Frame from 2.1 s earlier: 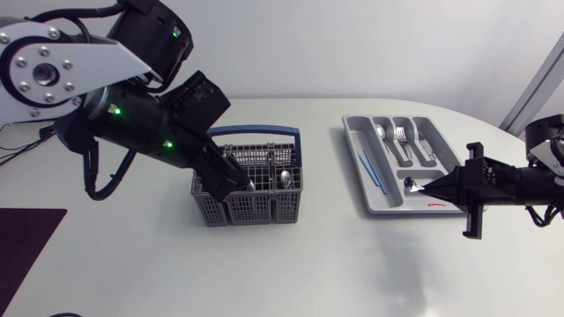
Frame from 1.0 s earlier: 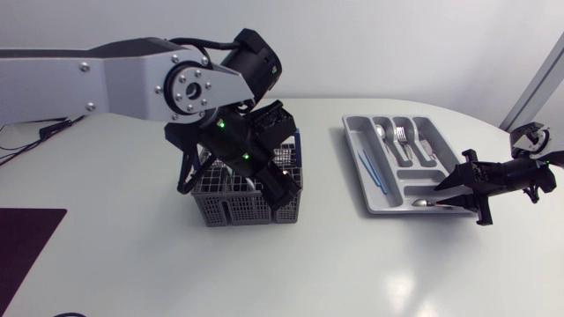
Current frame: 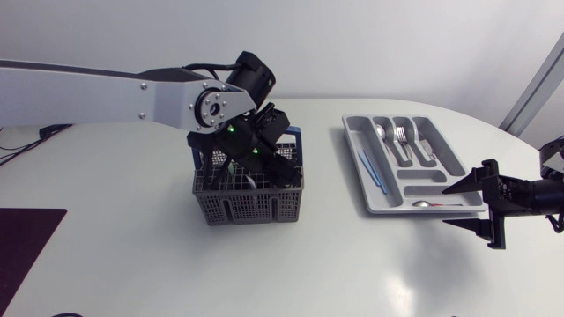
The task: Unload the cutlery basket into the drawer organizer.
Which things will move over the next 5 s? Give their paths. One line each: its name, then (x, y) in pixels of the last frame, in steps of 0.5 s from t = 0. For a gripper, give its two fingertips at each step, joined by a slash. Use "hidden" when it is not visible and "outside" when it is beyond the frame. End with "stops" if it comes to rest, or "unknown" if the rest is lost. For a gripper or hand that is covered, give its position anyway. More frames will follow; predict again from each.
round metal spoon: (285, 188) hidden hidden hidden (278, 162) (317, 185) (337, 198) (341, 197) (342, 199) (354, 195) (390, 184)
white plastic spoon: (252, 189) (246, 187) (243, 186) stops
mint green plastic spoon: (232, 177) (227, 175) (224, 174) stops
robot's left gripper: (279, 181)/(292, 189) (286, 185)/(289, 186) (281, 176)/(283, 177) (274, 160)/(276, 161) (277, 154)/(278, 155) (321, 194)/(322, 196) (337, 203)/(338, 205) (342, 202)/(344, 204) (343, 203)/(344, 205) (331, 180)/(347, 196) (256, 128)/(282, 141)
robot's right gripper: (441, 225)/(440, 195) (441, 228)/(441, 197) (439, 230)/(440, 198) (439, 231)/(439, 196) (434, 236)/(426, 192) (397, 229)/(384, 185) (354, 223)/(348, 195) (342, 216)/(339, 201) (339, 211)/(338, 207) (339, 214)/(339, 214) (396, 181)/(396, 181)

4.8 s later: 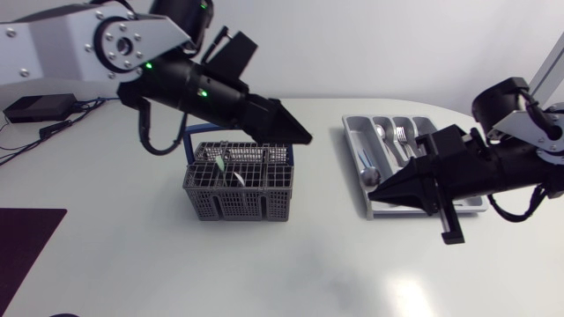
round metal spoon: (370, 188) (420, 176) (440, 186) (436, 197) (428, 202) stops
robot's left gripper: (291, 140)/(314, 152) (226, 155)/(254, 173) (217, 168)/(245, 188) (217, 169)/(246, 189) (213, 172)/(243, 192) (209, 168)/(239, 194) (218, 136)/(225, 184) (234, 158)/(221, 200) (243, 168)/(231, 195) (242, 178)/(239, 183) (237, 169)/(237, 169)
robot's right gripper: (365, 200)/(365, 200) (418, 181)/(418, 181) (443, 190)/(443, 190) (436, 192)/(436, 191) (441, 205)/(457, 176) (439, 196)/(460, 164) (438, 195)/(459, 161) (430, 197)/(450, 162) (426, 197)/(445, 161) stops

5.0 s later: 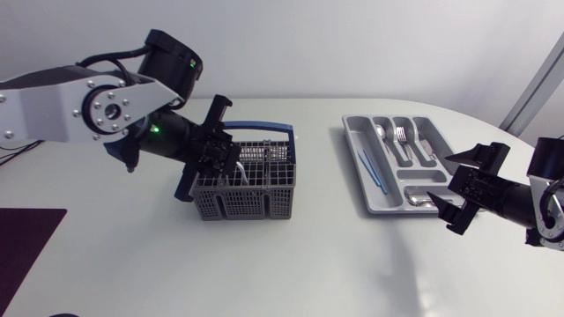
white plastic spoon: (243, 176) (227, 162) (251, 165) (305, 170) (354, 167) (369, 170) (370, 170) (369, 170) (376, 172) (420, 180) (438, 184)
robot's left gripper: (237, 169)/(237, 169) (217, 155)/(217, 155) (226, 152)/(226, 152) (287, 164)/(287, 164) (331, 159)/(332, 159) (346, 166)/(346, 166) (345, 164)/(346, 164) (346, 165)/(346, 165) (323, 146)/(355, 161) (232, 112)/(260, 142) (213, 152)/(239, 178)
robot's right gripper: (426, 196)/(445, 161) (435, 182)/(460, 145) (436, 182)/(468, 143) (412, 190)/(447, 147) (375, 189)/(407, 151) (358, 175)/(376, 154) (361, 168)/(367, 162) (362, 167)/(363, 165) (366, 174)/(368, 172) (417, 185)/(418, 183) (432, 189)/(432, 188)

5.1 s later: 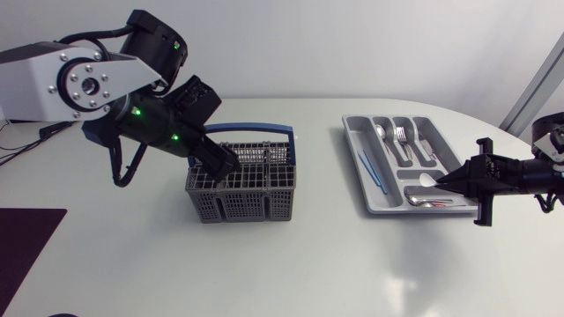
white plastic spoon: (440, 185) (440, 191) (440, 197) stops
mint green plastic spoon: hidden hidden hidden hidden hidden hidden hidden (223, 158) (219, 150) (256, 162) (294, 193)
robot's left gripper: (211, 151)/(239, 176) (208, 163)/(241, 180) (207, 166)/(241, 181) (207, 176)/(239, 186) (219, 173)/(236, 177) (225, 173)/(230, 174) (224, 169)/(226, 169) (221, 164)/(223, 164) (216, 152)/(217, 153) (247, 157)/(247, 157) (298, 209)/(298, 209)
robot's right gripper: (433, 188)/(433, 186) (436, 195)/(436, 194) (445, 200)/(443, 180) (443, 217)/(442, 191) (447, 218)/(448, 191) (448, 220)/(448, 193) (448, 220)/(448, 193) (449, 217)/(450, 191) (450, 216)/(451, 187) (428, 226)/(428, 184) (387, 242)/(379, 192)

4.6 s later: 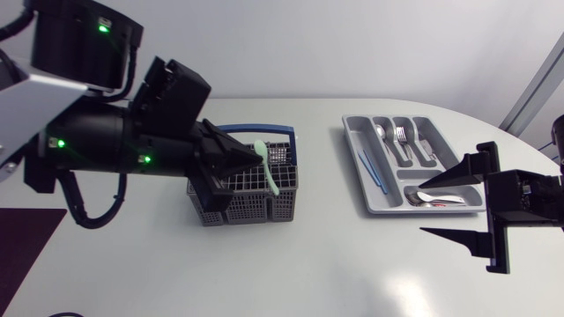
mint green plastic spoon: (266, 166) (301, 200) (331, 228) (335, 232) (348, 227) (371, 210) (399, 196) (430, 184) (447, 182) (439, 197) (439, 200)
robot's left gripper: (260, 169)/(260, 169) (306, 219)/(306, 219) (321, 241)/(321, 241) (327, 243)/(327, 243) (328, 244)/(328, 244) (317, 184)/(323, 227) (257, 151)/(280, 189) (210, 151)/(238, 184) (194, 154)/(224, 186) (193, 152)/(224, 185) (186, 152)/(216, 185)
robot's right gripper: (419, 232)/(418, 189) (380, 246)/(370, 196) (351, 244)/(339, 213) (336, 251)/(328, 233) (333, 248)/(332, 245) (353, 232)/(353, 232) (402, 185)/(402, 185) (428, 181)/(428, 181) (445, 182)/(445, 182) (439, 201)/(448, 184) (440, 204)/(457, 171)

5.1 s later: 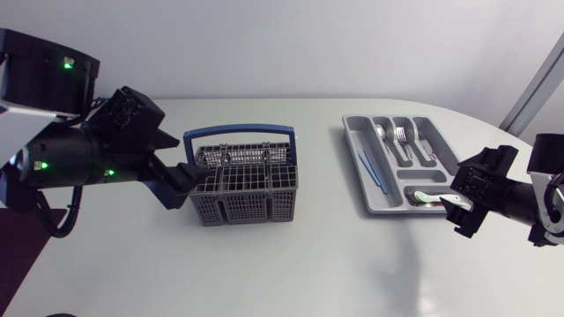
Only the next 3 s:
robot's left gripper: (180, 150)/(211, 183) (161, 184)/(184, 206) (191, 185)/(201, 193) (146, 154)/(168, 170) (94, 163)/(137, 188) (83, 168)/(130, 190) (51, 172)/(107, 183)
robot's right gripper: (438, 202)/(457, 167) (357, 199)/(362, 186) (335, 200)/(335, 198) (360, 181)/(363, 176) (418, 174)/(455, 144) (467, 184)/(525, 161) (464, 192)/(524, 176)

